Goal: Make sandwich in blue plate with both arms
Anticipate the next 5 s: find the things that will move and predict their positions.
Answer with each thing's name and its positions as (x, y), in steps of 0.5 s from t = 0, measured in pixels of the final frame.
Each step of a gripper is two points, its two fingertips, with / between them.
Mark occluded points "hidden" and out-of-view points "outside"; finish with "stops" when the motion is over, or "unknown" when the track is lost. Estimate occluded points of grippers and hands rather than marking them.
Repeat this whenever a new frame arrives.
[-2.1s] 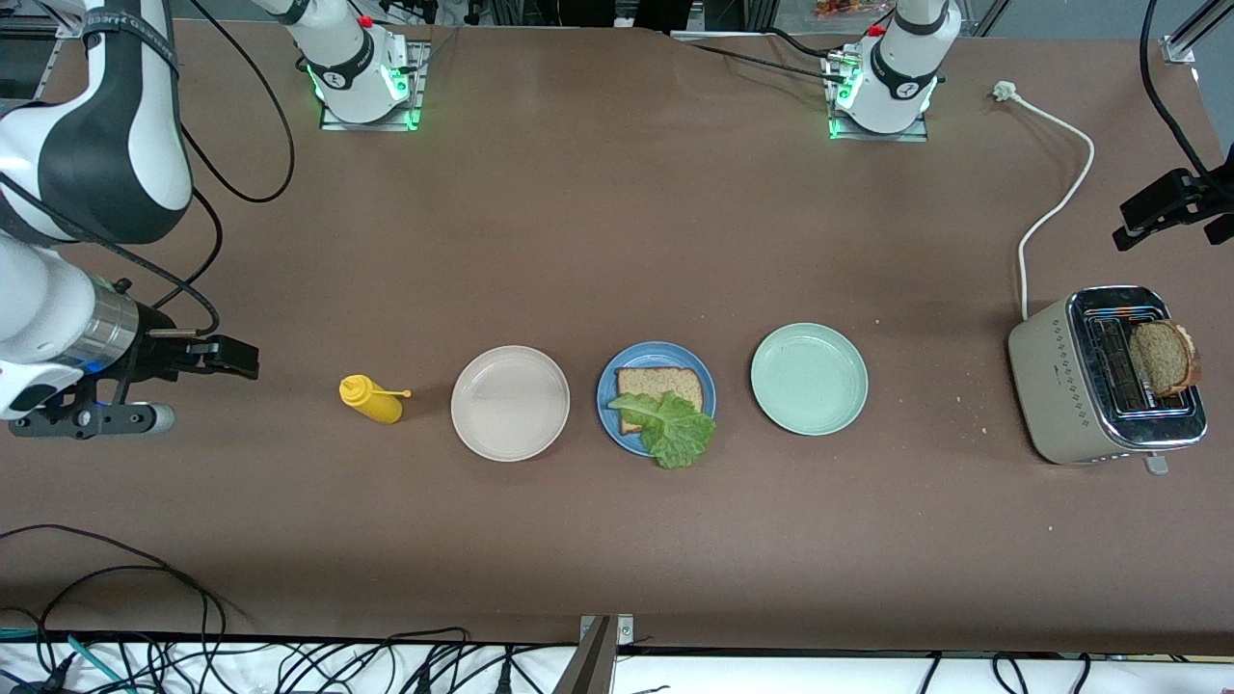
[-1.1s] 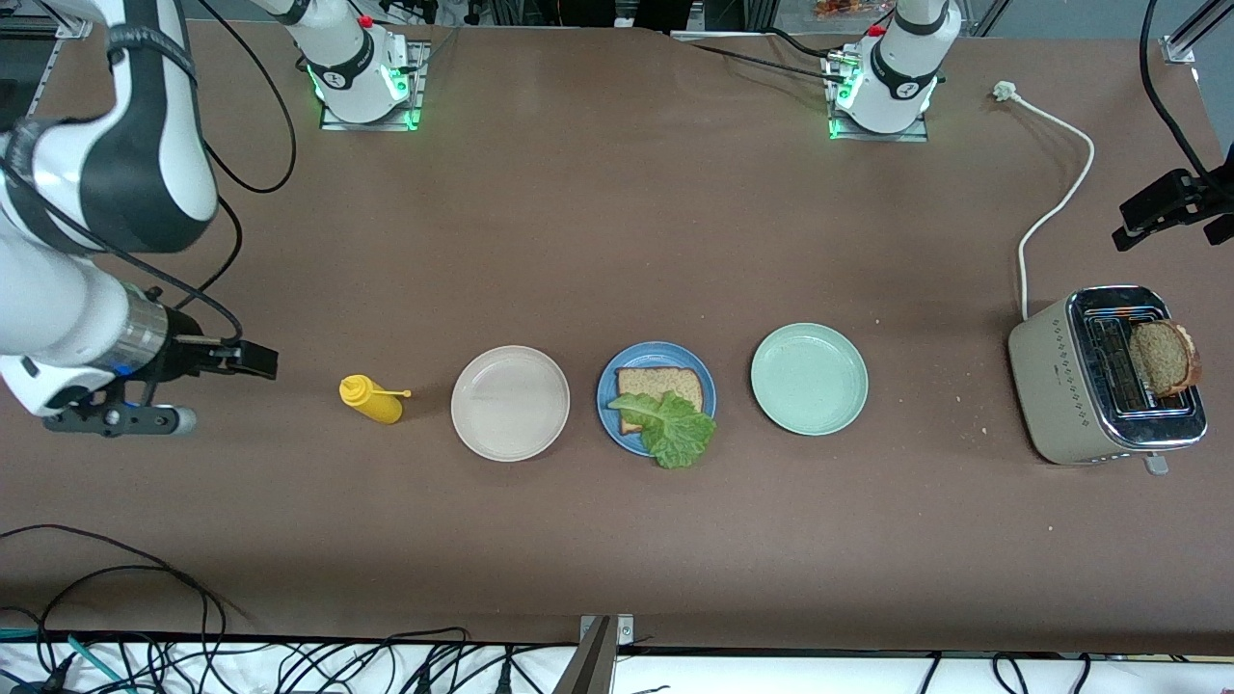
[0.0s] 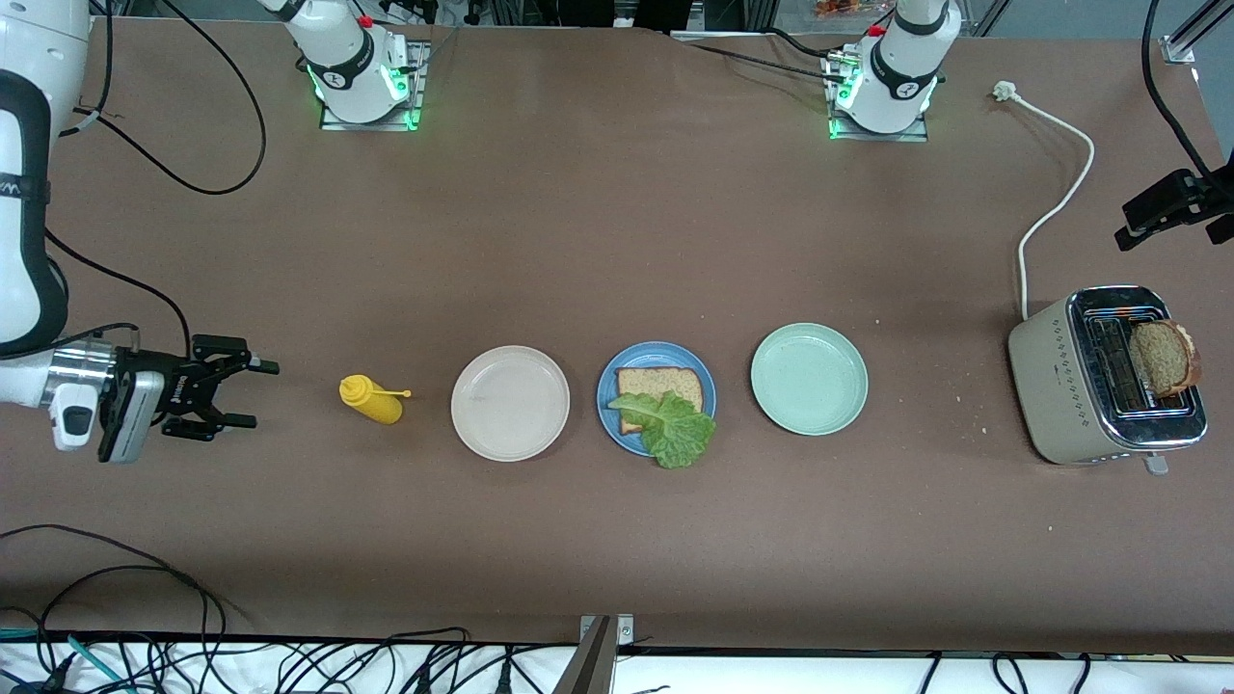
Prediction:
yellow mustard bottle: (374, 401) (374, 401) (374, 401) (374, 401) (374, 401) (371, 409) (375, 427) (426, 449) (512, 436) (555, 404) (576, 390)
robot's right gripper: (258, 419)/(278, 369) (288, 421)/(298, 366) (311, 423)/(318, 369) (341, 424)/(345, 370) (372, 421)/(375, 369) (397, 413)/(398, 379) (394, 434)/(395, 417) (446, 449)/(446, 445) (523, 444)/(524, 441) (560, 421)/(562, 418) (560, 408)/(561, 406)

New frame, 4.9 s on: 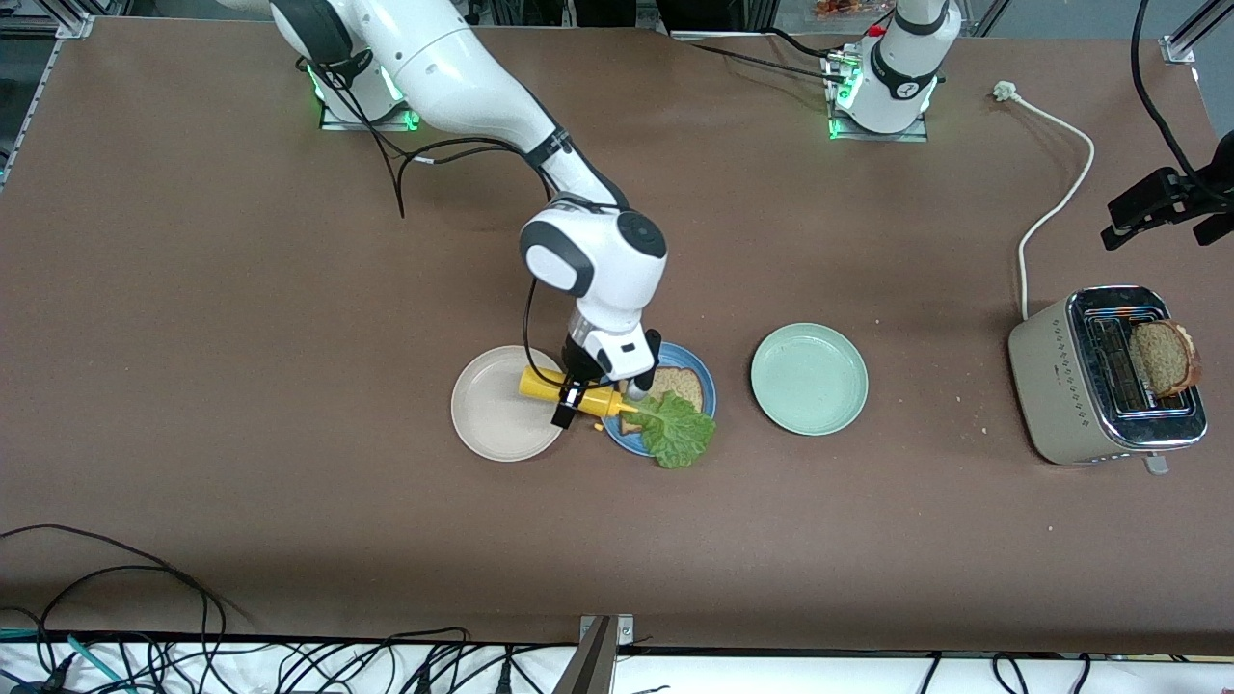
yellow mustard bottle: (577, 393) (573, 382) (569, 384) (510, 398) (400, 421) (304, 409) (293, 373) (295, 357) (310, 357) (319, 359) (323, 361)
robot's left gripper: (1109, 241)/(1195, 237) (1112, 241)/(1198, 236) (1114, 241)/(1200, 236) (1115, 241)/(1201, 236) (1116, 241)/(1202, 236) (1115, 241)/(1200, 236) (1122, 242)/(1207, 235) (1126, 256)/(1207, 248) (1126, 276)/(1204, 265) (1164, 294)/outside (1175, 316)/outside
robot's right gripper: (562, 413)/(563, 411) (558, 403)/(558, 401) (556, 407)/(556, 405) (523, 412)/(524, 409) (411, 424)/(413, 421) (333, 413)/(334, 409) (335, 377)/(335, 373) (332, 356)/(332, 352) (349, 356)/(349, 353) (353, 360)/(353, 357) (355, 364)/(355, 354)

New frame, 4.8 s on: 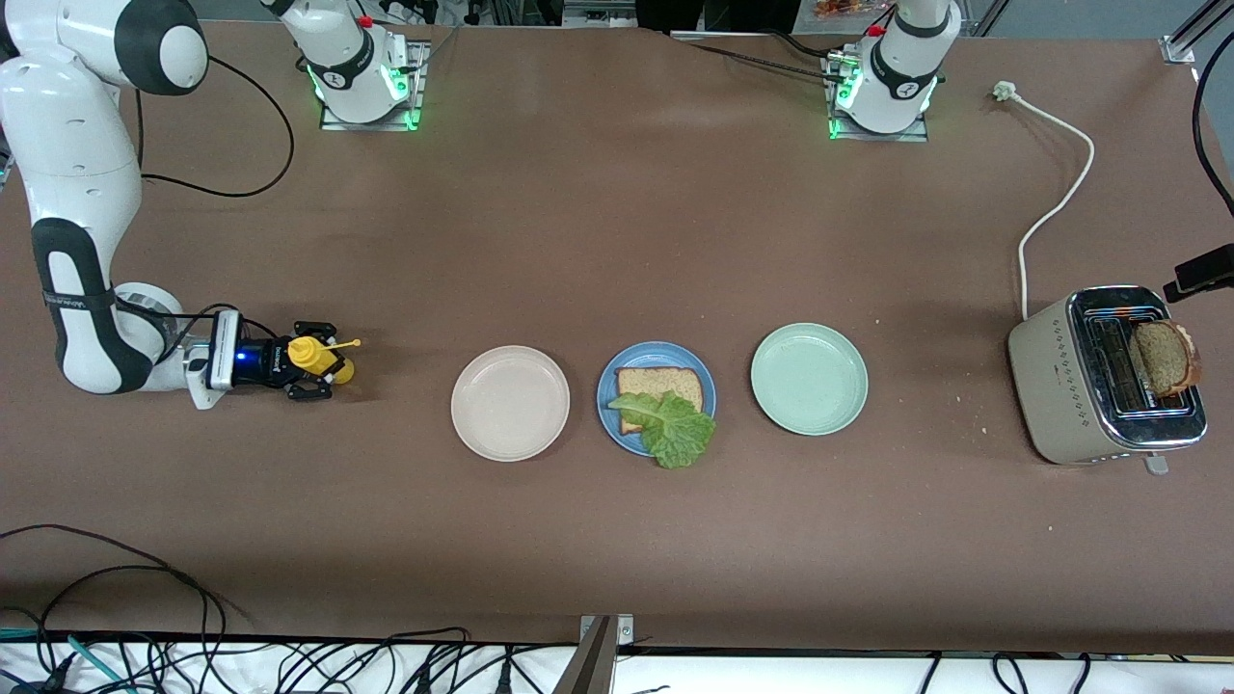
slice of toasted bread: (1159, 359) (1159, 359) (1160, 359) (1162, 359) (1166, 359) (1181, 352) (1196, 343) (1126, 359) (924, 385) (772, 397) (704, 408)
robot's left gripper: (1171, 295)/outside (1162, 346)/(1232, 339) (1154, 355)/(1222, 347) (1149, 357)/(1192, 352) (1171, 355)/(1181, 354) (1227, 329)/outside outside (1151, 341)/(1159, 342) (939, 373)/(945, 374) (793, 386)/(798, 386) (696, 409)/(699, 408)
robot's right gripper: (355, 360)/(356, 357) (351, 375)/(353, 346) (340, 380)/(342, 331) (288, 372)/(289, 320) (210, 373)/(204, 316) (167, 360)/(169, 305) (128, 337)/(178, 301) (98, 346)/(173, 327) (104, 289)/(183, 285) (61, 250)/(139, 253) (86, 258)/(160, 260)

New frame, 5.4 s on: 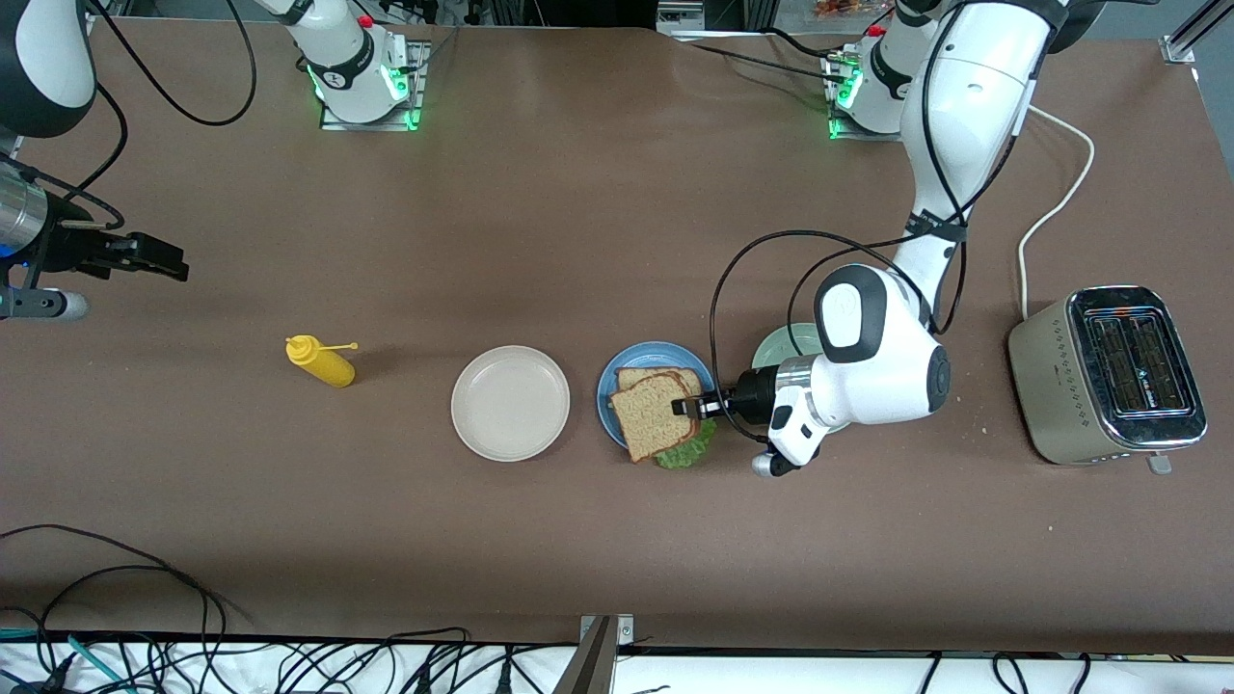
robot's left gripper: (673, 406)/(677, 405) (673, 408)/(680, 405) (676, 416)/(701, 406) (708, 429)/(741, 415) (740, 419)/(781, 408) (842, 404)/(894, 394) (983, 317)/(1048, 308) (1060, 236)/(1132, 223) (1057, 208)/(1135, 198) (1065, 203)/(1145, 199) (1062, 216)/(1146, 214)

